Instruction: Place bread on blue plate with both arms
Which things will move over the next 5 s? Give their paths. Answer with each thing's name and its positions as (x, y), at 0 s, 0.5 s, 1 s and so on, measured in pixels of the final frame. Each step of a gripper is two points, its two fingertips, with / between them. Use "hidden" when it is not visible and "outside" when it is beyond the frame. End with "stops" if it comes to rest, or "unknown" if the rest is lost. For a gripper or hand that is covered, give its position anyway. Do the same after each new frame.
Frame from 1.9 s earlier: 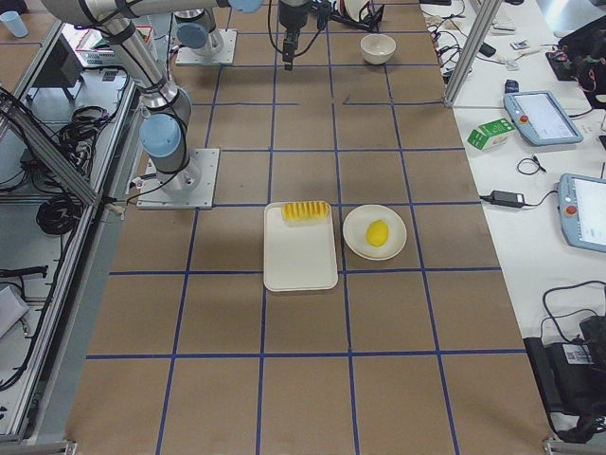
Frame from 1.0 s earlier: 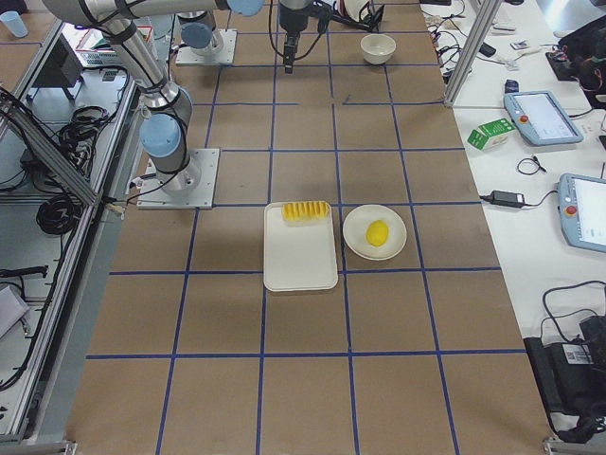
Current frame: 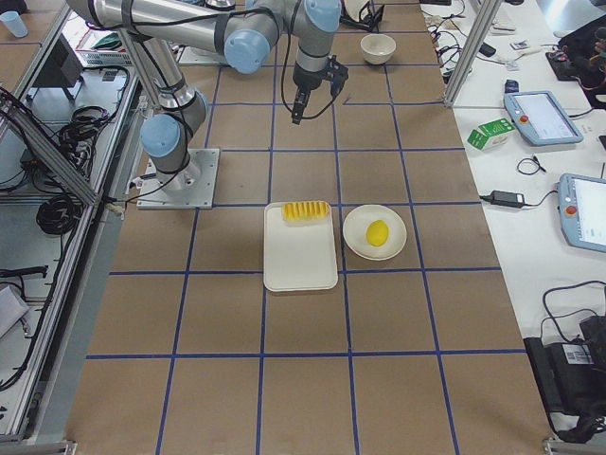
ridged yellow bread: (306, 210) (306, 210) (306, 210) (306, 210) (306, 210) (306, 210) (305, 197) (304, 184) (303, 172) (310, 137) (314, 119)
blue plate: hidden (321, 2) (321, 2) (321, 2) (321, 2) (321, 2) (320, 2) (320, 1) (319, 1) hidden (327, 85)
robot's left gripper: outside outside outside outside outside outside outside outside outside (319, 32)/(319, 32) (323, 64)/(323, 64)
robot's right gripper: (304, 98)/(296, 120) (304, 136)/(299, 159) (307, 171)/(304, 195) (313, 188)/(310, 212) (313, 194)/(310, 218) (310, 202)/(308, 216) (303, 210)/(303, 214) (298, 193)/(298, 196) (310, 164)/(310, 166) (315, 133)/(315, 135) (317, 117)/(317, 119)

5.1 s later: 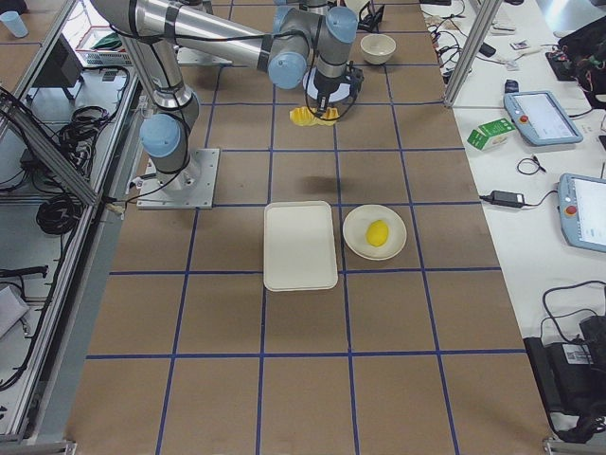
ridged yellow bread: (314, 116) (317, 103) (320, 90) (321, 86) (321, 88) (322, 91) stops
robot's left gripper: (323, 68)/(323, 68) (317, 79)/(318, 80) (331, 49)/(337, 55) (332, 3)/(336, 11) outside outside outside outside stops
robot's right gripper: (318, 115)/(318, 117) (318, 101)/(318, 103) (322, 88)/(322, 90) (327, 82)/(327, 83) (324, 87)/(324, 88) (327, 89)/(327, 96) (334, 81)/(334, 95) (339, 70)/(336, 87) (322, 61)/(319, 79) (298, 58)/(295, 77) (298, 77)/(294, 96)

